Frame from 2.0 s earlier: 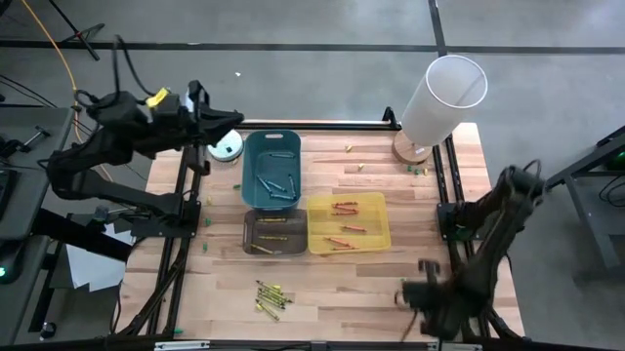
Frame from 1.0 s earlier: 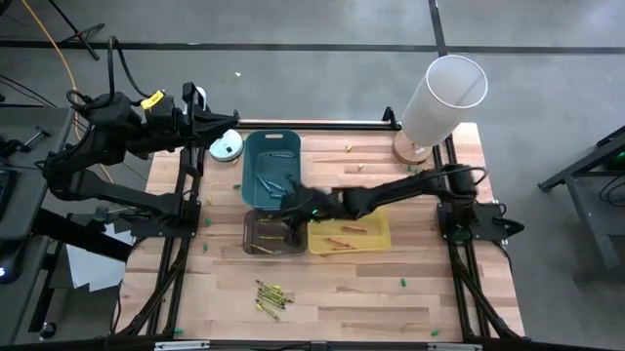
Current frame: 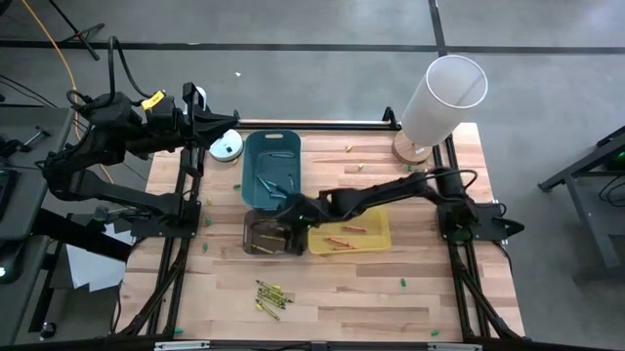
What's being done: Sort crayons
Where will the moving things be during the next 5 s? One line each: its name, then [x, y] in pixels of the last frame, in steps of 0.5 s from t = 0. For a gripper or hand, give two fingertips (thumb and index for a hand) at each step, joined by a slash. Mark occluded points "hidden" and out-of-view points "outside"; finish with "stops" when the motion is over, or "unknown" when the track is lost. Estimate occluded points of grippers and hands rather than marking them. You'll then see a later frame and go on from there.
robot's left gripper: [238, 119]/[238, 119] [239, 117]/[239, 117] [269, 146]/[269, 146] [258, 167]/[258, 167] [232, 170]/[232, 170] [230, 171]/[230, 171] [231, 172]/[231, 172] [231, 172]/[231, 172] [246, 191]/[246, 191] [261, 235]/[261, 235] [270, 235]/[270, 235]
robot's right gripper: [277, 234]/[279, 223] [342, 217]/[343, 214] [361, 213]/[361, 213] [359, 205]/[359, 205] [359, 203]/[359, 203] [360, 202]/[360, 202] [359, 196]/[359, 196] stops

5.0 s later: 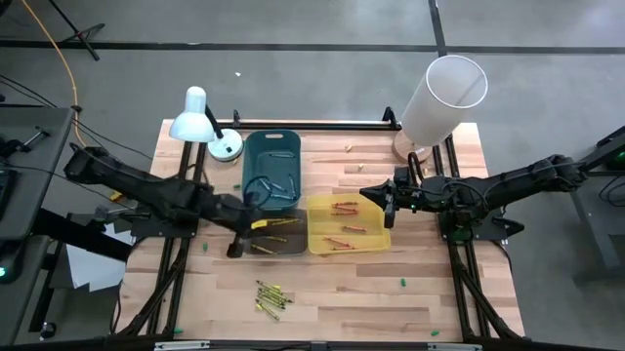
yellow crayon: [270, 288] [270, 288] [270, 288] [270, 288] [270, 288] hidden hidden hidden hidden hidden [283, 230]
hand on the left: outside outside outside outside outside outside outside outside outside [536, 263]/[540, 274] [576, 233]/[584, 244]
robot's left gripper: [270, 235]/[270, 235] [261, 240]/[261, 240] [249, 273]/[249, 273] [261, 280]/[256, 290] [261, 280]/[257, 289] [262, 280]/[261, 281] [261, 276]/[261, 276] [259, 222]/[259, 222] [262, 227]/[262, 227] [267, 225]/[267, 226] [270, 225]/[268, 234]

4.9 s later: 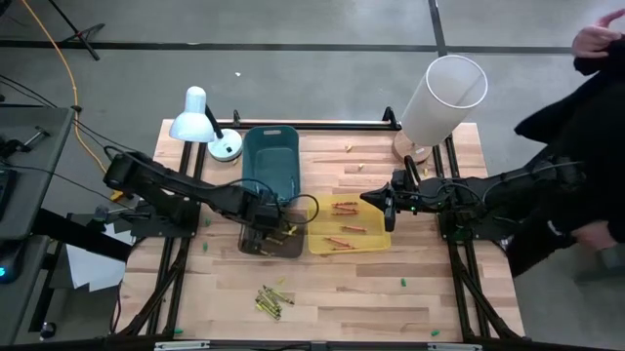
hand on the left: [572, 233]/[580, 243] [589, 234]/[598, 251] [582, 278]/[581, 290] [600, 308]/[604, 318] [592, 298]/[589, 306] [568, 268]/[568, 278] [529, 203]/[536, 214] outside outside [573, 79]/[569, 89] outside
robot's left gripper: [270, 222]/[267, 229] [259, 264]/[254, 272] [288, 298]/[283, 306] [291, 297]/[287, 305] [292, 292]/[288, 300] [290, 296]/[286, 304] [292, 293]/[291, 293] [303, 217]/[303, 217] [285, 231]/[285, 231] [273, 236]/[273, 236] [279, 232]/[278, 237]
robot's right gripper: [361, 196]/[361, 196] [361, 202]/[361, 202] [365, 206]/[365, 206] [367, 208]/[367, 208] [368, 208]/[368, 208] [368, 208]/[368, 208] [369, 208]/[369, 208] [369, 208]/[369, 208] [368, 203]/[368, 203] [368, 196]/[368, 196] [368, 195]/[368, 195]

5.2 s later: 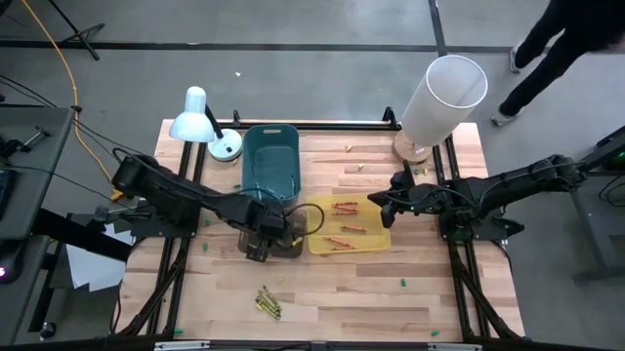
robot's left gripper: [274, 228]/[272, 237] [260, 282]/[253, 291] [270, 285]/[264, 293] [274, 284]/[267, 292] [266, 288]/[264, 290] [269, 285]/[269, 285] [272, 248]/[272, 248] [259, 222]/[259, 222] [262, 227]/[262, 227] stops

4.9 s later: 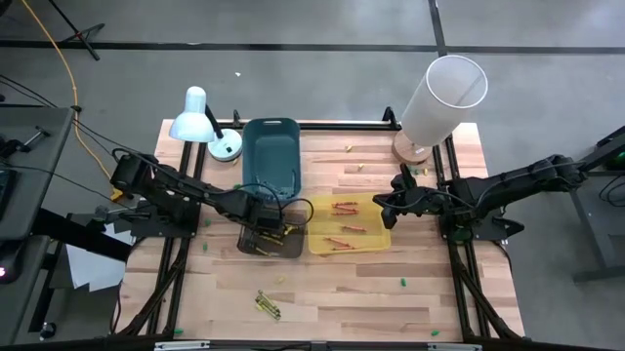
robot's left gripper: [262, 224]/[261, 226] [268, 220]/[265, 227] [265, 247]/[261, 255] [272, 301]/[266, 307] [271, 294]/[266, 300] [269, 292]/[264, 298] [269, 289]/[268, 291] [266, 292]/[266, 292] [291, 210]/[291, 210] [271, 235]/[271, 235] [265, 240]/[265, 240]

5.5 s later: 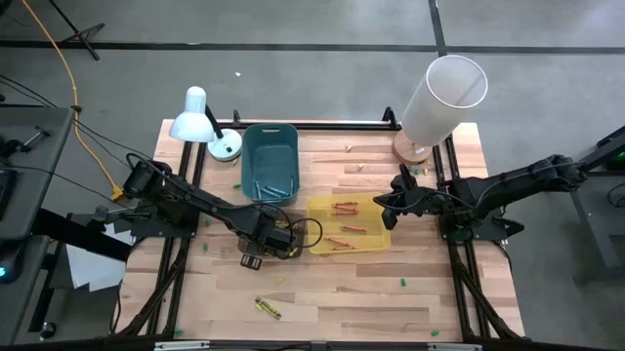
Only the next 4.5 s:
robot's left gripper: [264, 240]/[263, 242] [264, 237]/[262, 245] [280, 274]/[276, 282] [278, 306]/[274, 313] [276, 304]/[272, 311] [276, 300]/[272, 307] [279, 288]/[275, 295] [277, 296]/[272, 303] [273, 292]/[270, 297] [279, 290]/[279, 290]

